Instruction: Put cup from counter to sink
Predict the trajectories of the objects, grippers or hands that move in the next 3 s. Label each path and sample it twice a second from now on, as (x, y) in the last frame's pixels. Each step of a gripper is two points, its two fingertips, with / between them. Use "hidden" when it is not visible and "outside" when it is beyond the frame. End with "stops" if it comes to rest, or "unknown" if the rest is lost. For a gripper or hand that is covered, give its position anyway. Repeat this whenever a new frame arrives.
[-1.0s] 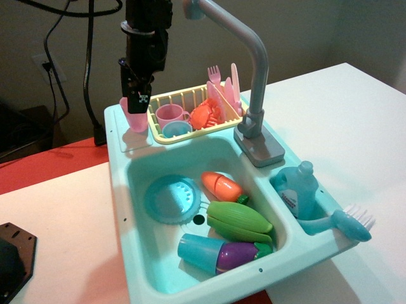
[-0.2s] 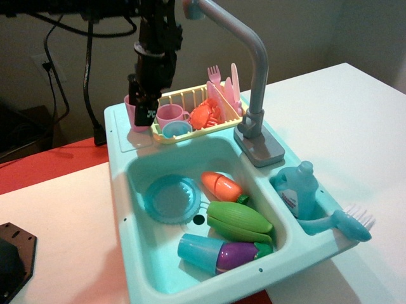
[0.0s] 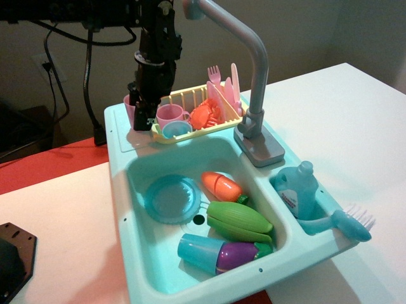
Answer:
pink tumbler cup: (138, 112) (137, 110) (142, 87) (169, 109) (181, 148) (189, 170) (189, 184)
robot gripper: (142, 130)/(138, 111) (140, 124)/(137, 110) (147, 100)/(143, 87) (173, 124)/(168, 110) (183, 164)/(179, 149) (193, 188)/(188, 173) (195, 203)/(189, 185)

